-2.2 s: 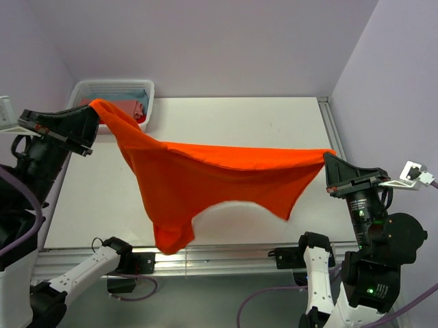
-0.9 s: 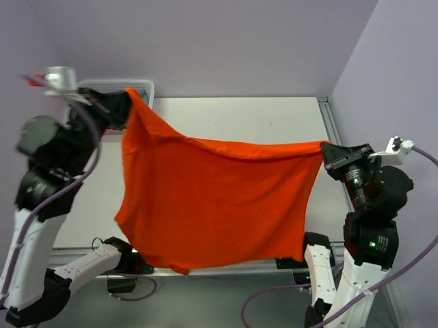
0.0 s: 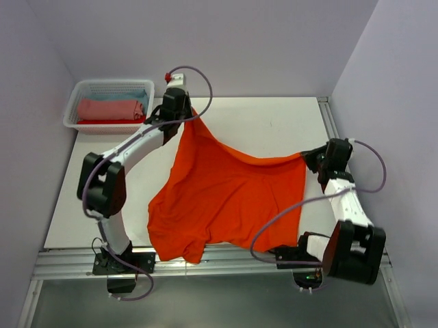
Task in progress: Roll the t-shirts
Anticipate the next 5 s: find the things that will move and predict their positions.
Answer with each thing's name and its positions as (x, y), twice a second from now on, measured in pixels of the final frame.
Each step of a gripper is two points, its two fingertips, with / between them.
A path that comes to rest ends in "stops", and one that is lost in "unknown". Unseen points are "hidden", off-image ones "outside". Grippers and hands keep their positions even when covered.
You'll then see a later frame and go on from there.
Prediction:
orange t-shirt: (222, 197) (226, 151) stops
robot's left gripper: (190, 109)/(190, 109) (174, 83)/(189, 82) (162, 92)/(183, 90) (154, 132)/(173, 125) (152, 151)/(169, 143) (152, 150)/(169, 141) (155, 152)/(171, 143) (155, 155)/(166, 148) (158, 151)/(168, 146) (163, 149)/(171, 145) (163, 147)/(163, 147)
robot's right gripper: (301, 153)/(301, 153) (291, 92)/(296, 103) (288, 115)/(294, 125) (297, 153)/(303, 164) (300, 167)/(306, 178) (305, 174)/(308, 181) (307, 175)/(307, 175) (309, 180)/(309, 180) stops

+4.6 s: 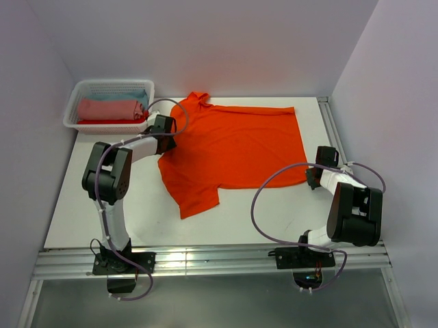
robot's left gripper: (163, 149)/(170, 146) (163, 146)/(163, 146) (164, 153)/(165, 152) (163, 149)/(163, 149) (167, 134)/(167, 134) (167, 131)/(167, 131) (171, 128)/(171, 128) (169, 129)/(169, 129) (167, 132)/(167, 132) (158, 129)/(158, 129) (160, 132)/(166, 131)

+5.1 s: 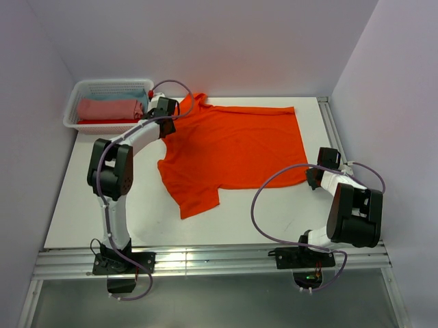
robot's left gripper: (159, 132)/(167, 130) (164, 140)/(170, 138) (166, 132)/(169, 131) (155, 143)/(175, 137) (159, 174)/(179, 165) (165, 207)/(178, 201) (176, 221)/(188, 217) (179, 215)/(186, 213) (187, 215)/(187, 215) (195, 209)/(195, 209) (187, 193)/(187, 193)

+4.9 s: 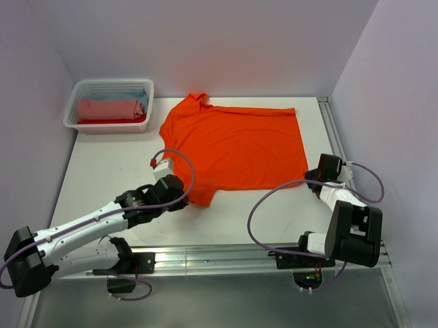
orange t-shirt: (227, 150) (227, 149) (227, 146) (227, 142) (227, 138) (227, 136) stops
robot's left gripper: (188, 198)/(188, 198) (182, 184)/(182, 184) (184, 170)/(184, 170) (178, 161)/(178, 161) (181, 152)/(181, 152) (181, 143)/(181, 143) (177, 138)/(177, 138) (179, 135)/(179, 135) (174, 129)/(180, 127) (169, 134)/(179, 130) (164, 152)/(173, 149)
robot's right gripper: (307, 177)/(307, 177) (306, 176)/(306, 176) (307, 168)/(307, 168) (308, 161)/(308, 161) (308, 157)/(308, 157) (308, 153)/(308, 153) (308, 150)/(308, 150) (305, 147)/(305, 147) (302, 139)/(306, 148) (305, 152)/(306, 155) (299, 148)/(299, 148)

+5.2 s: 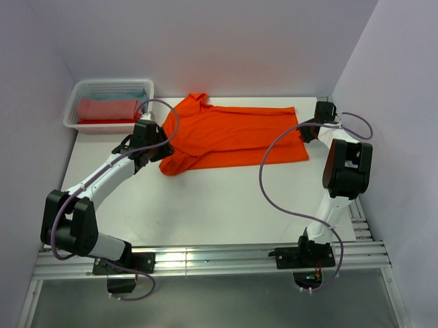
robot's left gripper: (164, 154)/(173, 150) (163, 162)/(172, 158) (162, 170)/(171, 166) (159, 173)/(171, 167) (166, 172)/(173, 169) (161, 159)/(161, 159) (148, 164)/(162, 159) (153, 169)/(164, 162) (161, 175)/(171, 168) (161, 167)/(162, 167) (163, 147)/(163, 147)
robot's right gripper: (297, 130)/(300, 136) (296, 153)/(300, 162) (299, 156)/(302, 163) (302, 161)/(302, 161) (302, 161)/(302, 161) (301, 161)/(301, 161) (302, 162)/(302, 162) (302, 163)/(302, 163) (302, 163)/(302, 163) (302, 163)/(302, 163) (305, 147)/(305, 147)

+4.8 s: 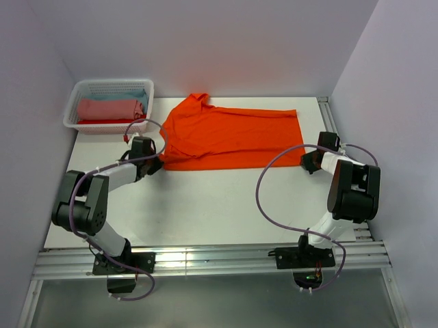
orange t-shirt: (229, 137) (229, 127) (227, 151) (227, 155) (227, 158) (227, 160) (230, 166) (231, 169) stops
robot's left gripper: (162, 164)/(162, 164) (159, 140)/(159, 140) (158, 182)/(158, 182) (160, 192)/(160, 192) (159, 194)/(159, 194) (158, 194)/(158, 194) (159, 198)/(159, 198) (157, 213)/(168, 203) (152, 192)/(163, 183) (157, 183)/(164, 177) (158, 170)/(165, 165)
robot's right gripper: (302, 164)/(302, 164) (310, 140)/(310, 140) (304, 180)/(304, 180) (305, 183)/(305, 183) (302, 190)/(302, 190) (306, 193)/(306, 193) (310, 198)/(310, 198) (313, 197)/(316, 208) (309, 180)/(314, 188) (254, 170)/(259, 172) (217, 186)/(217, 186)

